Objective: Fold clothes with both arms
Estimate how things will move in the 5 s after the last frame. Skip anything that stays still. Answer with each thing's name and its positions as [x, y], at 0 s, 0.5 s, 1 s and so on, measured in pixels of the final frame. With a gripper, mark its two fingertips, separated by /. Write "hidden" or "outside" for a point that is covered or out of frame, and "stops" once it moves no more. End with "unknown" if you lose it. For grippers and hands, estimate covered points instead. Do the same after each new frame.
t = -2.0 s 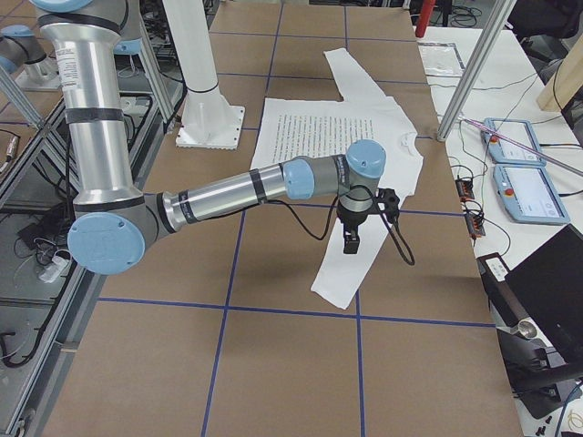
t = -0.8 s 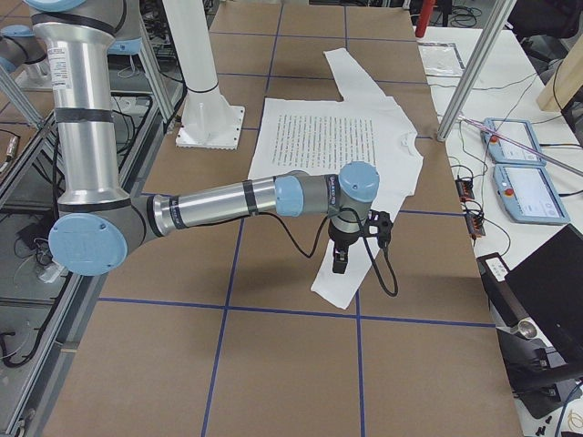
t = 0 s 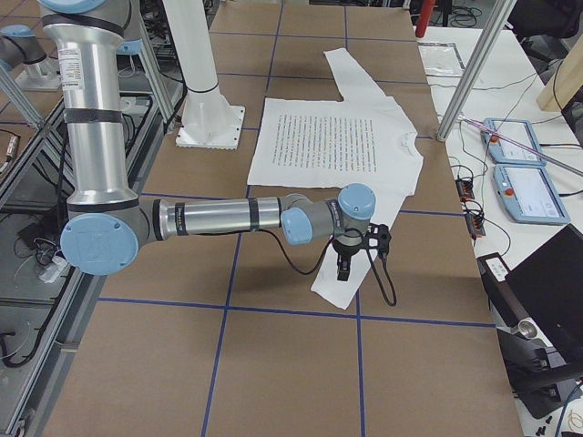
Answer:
white long-sleeved shirt: [345, 157] [345, 157] [345, 157] [345, 157] [345, 156] [345, 154] [345, 152] [345, 145] [343, 140] stops
robot's right gripper: [342, 249]/[341, 277] [344, 274]/[340, 297] [345, 286]/[342, 307] [341, 293]/[338, 313] [339, 303]/[338, 307] [344, 284]/[344, 284] [352, 217]/[352, 217] [358, 146]/[358, 146] [357, 88]/[357, 89] [345, 80]/[345, 80] [347, 85]/[347, 86]

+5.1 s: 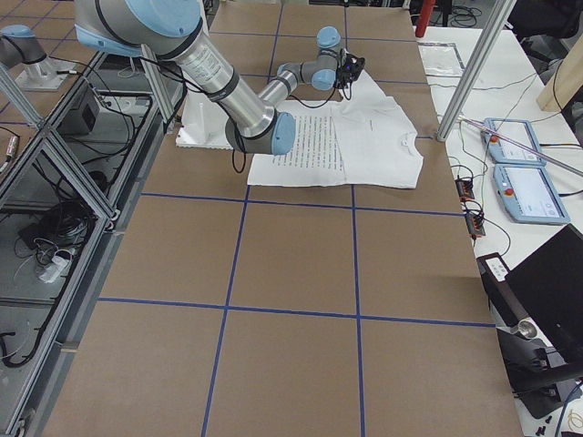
robot's left gripper: [349, 4]/[346, 9] [344, 22]/[341, 27] [339, 40]/[338, 45] [339, 47]/[338, 52] stops
robot's right gripper: [348, 85]/[347, 86] [350, 75]/[343, 89] [356, 85]/[346, 104] [356, 94]/[345, 113] [359, 102]/[347, 121] [361, 106]/[349, 125] [363, 107]/[351, 126] [364, 108]/[352, 127] stops

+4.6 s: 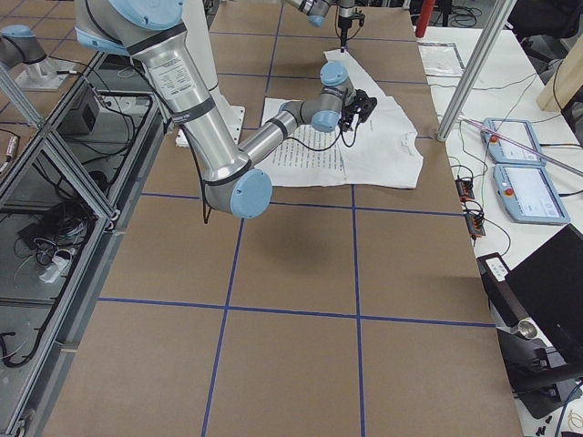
robot's left gripper: [342, 49]/[342, 53] [341, 52]/[341, 54] [341, 53]/[341, 53] [347, 60]/[347, 60] [344, 91]/[344, 91] [351, 121]/[351, 121] [359, 136]/[359, 136] [356, 145]/[356, 145] [358, 148]/[359, 148] [360, 145]/[364, 145] [350, 125]/[356, 124]
robot's right gripper: [364, 111]/[352, 130] [364, 111]/[352, 130] [365, 115]/[352, 134] [375, 134]/[361, 155] [373, 163]/[359, 186] [363, 181]/[351, 205] [362, 182]/[350, 206] [361, 182]/[349, 207] [361, 183]/[349, 207] [360, 182]/[348, 206] [347, 170]/[335, 193]

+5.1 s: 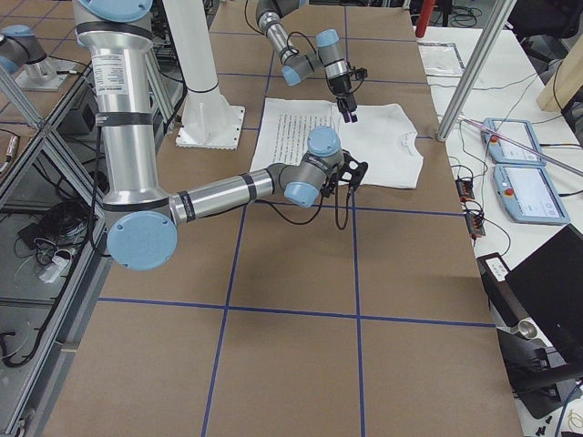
robot's left gripper: [348, 123]/[355, 122] [336, 91]/[340, 90] [325, 70]/[328, 69] [316, 65]/[319, 64] [315, 65]/[318, 65] [315, 67]/[318, 66] [314, 67]/[318, 67] [295, 86]/[299, 88] [277, 96]/[281, 101] [268, 99]/[271, 105] [267, 101]/[269, 105]
robot's right gripper: [343, 169]/[331, 192] [307, 163]/[295, 183] [280, 162]/[267, 178] [262, 164]/[249, 178] [259, 170]/[247, 183] [257, 174]/[247, 184] [251, 180]/[250, 181] [250, 176]/[249, 176] stops

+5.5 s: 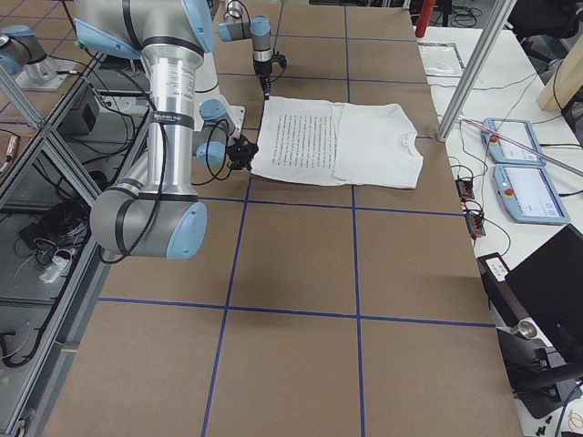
white long-sleeved shirt: [336, 144] [328, 138] [322, 135] [320, 133] [333, 135] [342, 136] [349, 136] [355, 136] [361, 135] [367, 135] [371, 135]
robot's left gripper: [267, 101]/[267, 101] [258, 90]/[258, 90] [251, 87]/[251, 87] [251, 82]/[251, 82] [286, 75]/[286, 75] [338, 84]/[338, 84] [366, 89]/[366, 90] [373, 97]/[373, 97] [375, 96]/[375, 96] [382, 87]/[383, 87] [384, 84]/[384, 84]
robot's right gripper: [251, 170]/[250, 170] [247, 161]/[247, 161] [236, 151]/[236, 152] [237, 143]/[237, 143] [268, 148]/[268, 148] [319, 156]/[318, 157] [356, 163]/[356, 163] [374, 169]/[374, 169] [385, 170]/[385, 170] [395, 161]/[395, 161] [396, 163]/[396, 163]

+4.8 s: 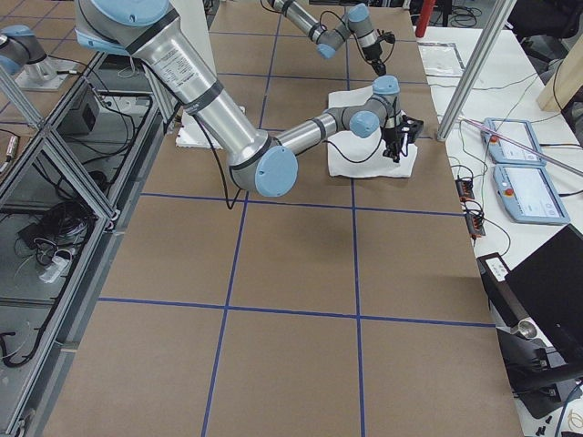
white long-sleeved shirt: [371, 135] [371, 135] [371, 135] [371, 136] [371, 136] [371, 136] [366, 138] [354, 145] [309, 156] [292, 159] [280, 161]
robot's left gripper: [384, 84]/[385, 84] [384, 85]/[384, 85] [384, 85]/[385, 86] [384, 84]/[386, 86] [384, 84]/[386, 86] [384, 84]/[385, 85] [383, 84]/[385, 85] [378, 81]/[379, 81] [340, 80]/[343, 80] [299, 103]/[304, 104] [291, 114]/[296, 116]
robot's right gripper: [396, 162]/[396, 162] [395, 165]/[395, 165] [397, 159]/[392, 165] [369, 154]/[360, 165] [346, 163]/[335, 174] [339, 171]/[333, 177] [336, 171]/[335, 171] [301, 165]/[300, 166] [244, 154]/[243, 154] [218, 154]/[218, 154] [211, 151]/[210, 152]

